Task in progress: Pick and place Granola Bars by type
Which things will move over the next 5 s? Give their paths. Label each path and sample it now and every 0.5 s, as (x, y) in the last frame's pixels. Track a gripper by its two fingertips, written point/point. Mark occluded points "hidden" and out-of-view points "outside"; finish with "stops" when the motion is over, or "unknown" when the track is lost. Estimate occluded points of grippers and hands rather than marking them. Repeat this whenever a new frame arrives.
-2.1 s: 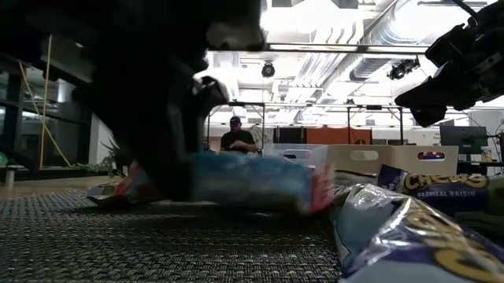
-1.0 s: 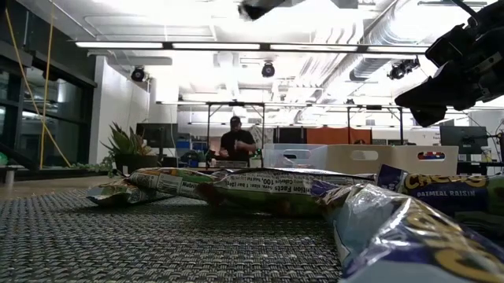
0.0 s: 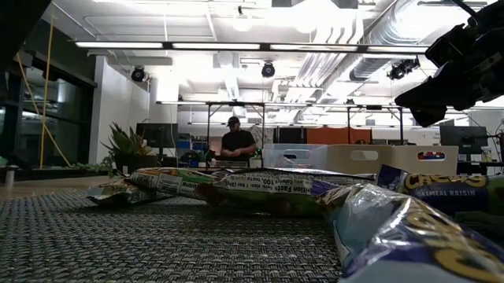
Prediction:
light blue and red granola bar: hidden (301, 49) (301, 100) hidden hidden hidden hidden hidden hidden hidden hidden
robot's left gripper: outside (321, 19)/(327, 12) (288, 110)/(295, 106) (298, 138)/(305, 134) (317, 119)/(323, 113) (299, 44)/(300, 35) outside outside (230, 35)/(240, 22) (189, 76)/(205, 76) (167, 126)/(202, 133)

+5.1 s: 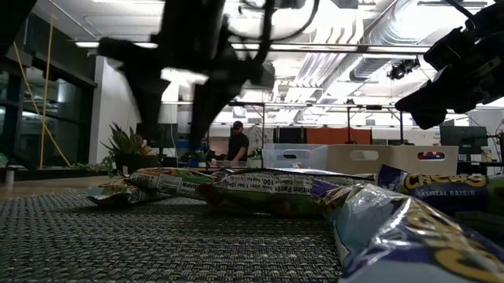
white granola bar: (146, 191) (146, 191) (146, 191) (137, 190) (142, 167) (212, 89) (321, 18) (350, 1) (338, 16) (325, 42) (334, 90)
white granola bar: (335, 184) (335, 184) (335, 184) (325, 184) (319, 184) stops
light blue granola bar: (291, 180) (291, 180) (291, 180) (281, 180) (274, 180) stops
green granola bar: (178, 183) (178, 183) (178, 183) (167, 182) (158, 186) (154, 193) stops
green and purple granola bar: (272, 193) (272, 193) (272, 193) (260, 193) (253, 193) stops
blue and purple Chewy bar: (409, 240) (409, 240) (409, 240) (386, 240) (372, 240) stops
oatmeal raisin Chewy bar: (458, 200) (458, 200) (458, 200) (445, 201) (437, 201) stops
grey woven placemat: (236, 232) (236, 232) (236, 232) (225, 232) (219, 232) stops
robot's left gripper: (155, 138)/(193, 148) (147, 183)/(190, 195) (151, 194)/(187, 202) (156, 196)/(173, 200) (154, 172)/(163, 175) (236, 89)/(244, 87) (338, 7)/(344, 1) outside outside (328, 43)/(330, 39) (337, 99)/(340, 95)

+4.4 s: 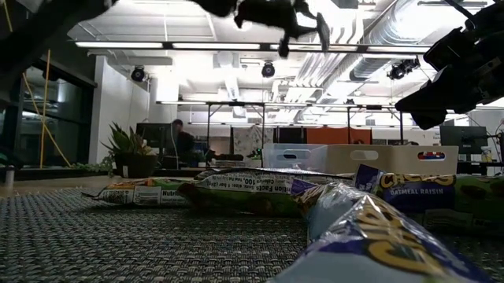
white granola bar: (323, 32) (332, 81) (339, 120) (339, 125) (339, 130) hidden hidden hidden hidden hidden hidden
robot's left gripper: (326, 28)/(328, 23) (337, 91)/(339, 87) (338, 113)/(341, 110) (340, 112)/(345, 109) (338, 121)/(350, 113) (342, 119)/(354, 111) (329, 44)/(337, 31) (293, 15)/outside outside (352, 41)/(331, 44) (340, 131)/(311, 138)

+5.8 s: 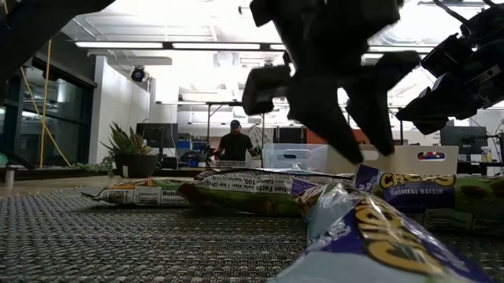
white granola bar: (319, 184) (319, 184) (328, 184) (349, 170) (376, 133) (403, 97) (419, 75) hidden (361, 3) (350, 66) (347, 121)
light blue granola bar: (274, 180) (269, 180) (273, 180) (287, 181) (298, 181) (310, 181) (317, 181) stops
green granola bar: (154, 193) (148, 193) (153, 193) (170, 193) (188, 192) (205, 191) (216, 191) stops
green and purple granola bar: (253, 193) (253, 193) (262, 193) (280, 193) (297, 192) (314, 191) (324, 190) stops
blue and purple Chewy bar: (372, 240) (372, 240) (387, 240) (412, 238) (427, 235) (443, 232) (452, 230) stops
oatmeal raisin Chewy bar: (437, 201) (437, 201) (446, 201) (461, 201) (469, 199) (477, 197) (482, 197) stops
grey woven placemat: (219, 232) (219, 232) (227, 232) (243, 232) (257, 231) (271, 230) (280, 230) stops
robot's left gripper: (388, 149)/(360, 157) (378, 171)/(331, 184) (369, 196)/(330, 208) (378, 196)/(353, 206) (392, 183)/(379, 191) (396, 156)/(390, 160) (409, 36)/(408, 37) outside outside (344, 59)/(346, 56) (345, 122)/(347, 119)

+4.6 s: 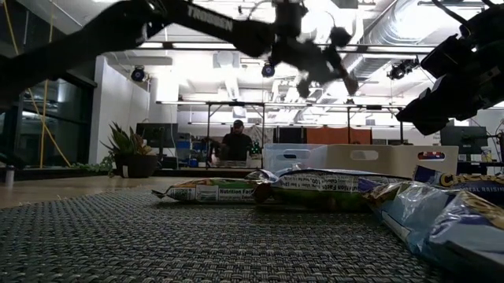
white granola bar: (348, 79) (346, 132) (339, 145) hidden hidden hidden hidden hidden hidden hidden hidden
robot's left gripper: (346, 74)/(348, 71) (342, 127)/(345, 124) (334, 141)/(338, 138) (337, 140)/(349, 130) (358, 92)/(366, 77) outside outside outside outside (333, 25)/(315, 26) (338, 73)/(316, 80)

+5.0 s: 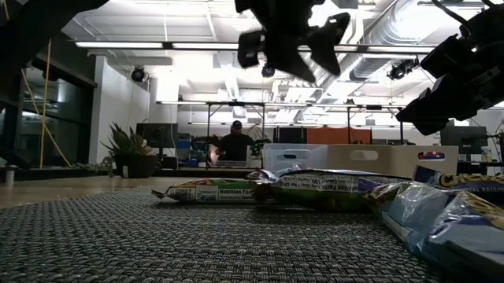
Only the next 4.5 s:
light blue granola bar: (317, 181) (317, 181) (317, 181) (312, 181) (312, 181) (314, 180) (317, 179) (323, 172) (321, 179) (321, 179)
robot's left gripper: (338, 73)/(316, 80) (345, 126)/(319, 140) (342, 145)/(315, 158) (343, 167)/(315, 179) (354, 180)/(326, 193) (350, 182)/(329, 192) (357, 179)/(343, 187) (369, 164)/(357, 173) (367, 164)/(354, 172) (379, 154)/(367, 163)

